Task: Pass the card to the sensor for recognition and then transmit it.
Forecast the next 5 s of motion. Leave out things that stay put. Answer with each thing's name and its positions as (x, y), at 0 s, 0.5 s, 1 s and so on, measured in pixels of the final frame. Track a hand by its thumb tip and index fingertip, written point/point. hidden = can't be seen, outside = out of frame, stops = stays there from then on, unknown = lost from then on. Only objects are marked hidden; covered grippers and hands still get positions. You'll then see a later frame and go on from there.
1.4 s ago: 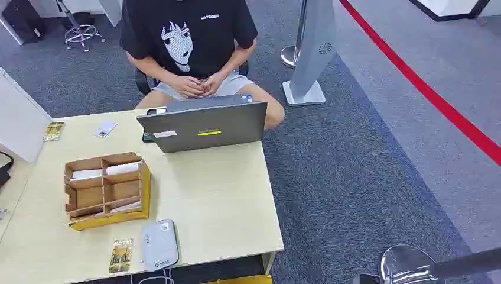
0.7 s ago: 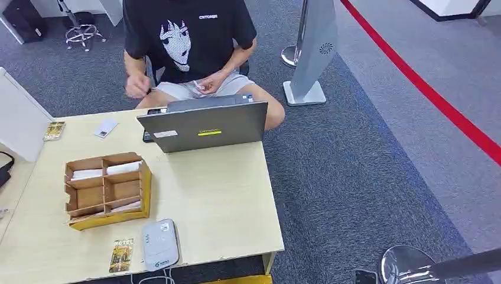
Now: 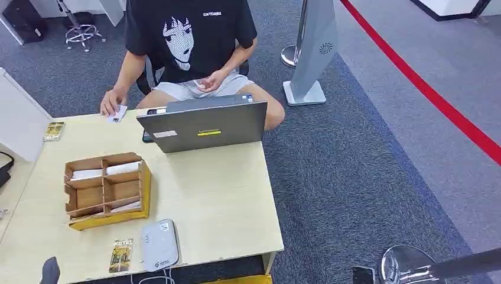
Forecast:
white ID card: (117, 114) (86, 141) (55, 168) (30, 187) (28, 172) (61, 189) (124, 235) (136, 246) (143, 249) (135, 231) (83, 189)
yellow hotel key card: (53, 131) (53, 131) (53, 131) (53, 131) (53, 131) (55, 130) (61, 128) (103, 193) (116, 209) (116, 213) (114, 215)
left robot hand: (52, 259)/(16, 281) (45, 238)/(13, 237) (38, 217)/(11, 194) (33, 196)/(13, 160) (34, 175)/(31, 163) (66, 189)/(66, 181) (130, 234)/(128, 226) (141, 247)/(139, 238) (146, 251)/(145, 241) (133, 235)/(132, 226) (82, 196)/(80, 182)
human hand on the left: (124, 105)/(117, 111) (95, 128)/(87, 134) (66, 152)/(58, 156) (42, 169)/(33, 171) (39, 163)/(26, 157) (60, 131)/(47, 133) (62, 118)/(58, 122) (93, 185)/(97, 193) (104, 204)/(101, 223) (109, 165)/(94, 190) (90, 161)/(66, 171)
human hand on the right: (201, 82)/(200, 89) (202, 84)/(202, 92) (203, 87)/(204, 94) (203, 90)/(205, 97) (203, 90)/(204, 97) (199, 90)/(201, 97) (197, 92)/(200, 97) (203, 94)/(206, 99) (206, 94)/(208, 100) (201, 94)/(204, 99) (198, 92)/(201, 98)

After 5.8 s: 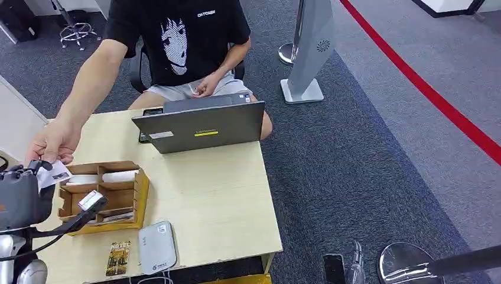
white ID card: (53, 174) (85, 125) (92, 134) stops
yellow hotel key card: (114, 216) (114, 216) (114, 216) (114, 216) (114, 216) (114, 216) (113, 218) (105, 216) (78, 197) (45, 174) (41, 152)
left robot hand: (49, 179)/(49, 166) (67, 196)/(43, 148) (65, 226)/(69, 174) (86, 235)/(93, 187) (100, 237)/(105, 190) (105, 239)/(111, 193) (104, 236)/(109, 204) (96, 220)/(99, 209) (68, 197)/(72, 184) (32, 177)/(34, 164) (21, 178)/(14, 165)
human hand on the left: (49, 161)/(38, 163) (83, 115)/(80, 120) (170, 90)/(170, 102) (190, 89)/(192, 97) (190, 90)/(192, 97) (190, 89)/(191, 97) (189, 90)/(191, 98) (189, 89)/(191, 97) (159, 95)/(159, 104) (80, 127)/(75, 132) (43, 144)/(33, 145)

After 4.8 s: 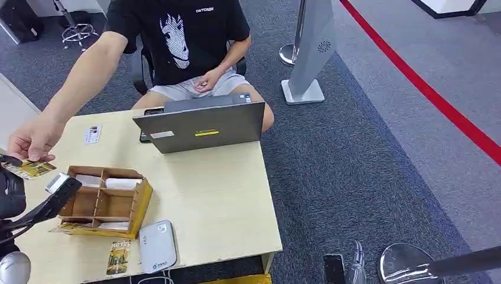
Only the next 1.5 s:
yellow hotel key card: (30, 167) (57, 130) (60, 123) (50, 133)
left robot hand: (17, 174)/(19, 162) (28, 184)/(6, 170) outside outside
right robot hand: (355, 265)/(357, 242) (356, 266)/(358, 243) (366, 271)/(369, 248) (378, 277)/(384, 254)
human hand on the left: (34, 158)/(21, 158) (57, 123)/(52, 126) (64, 117)/(59, 120) (60, 129)/(53, 128)
human hand on the right: (197, 84)/(197, 90) (194, 77)/(194, 84) stops

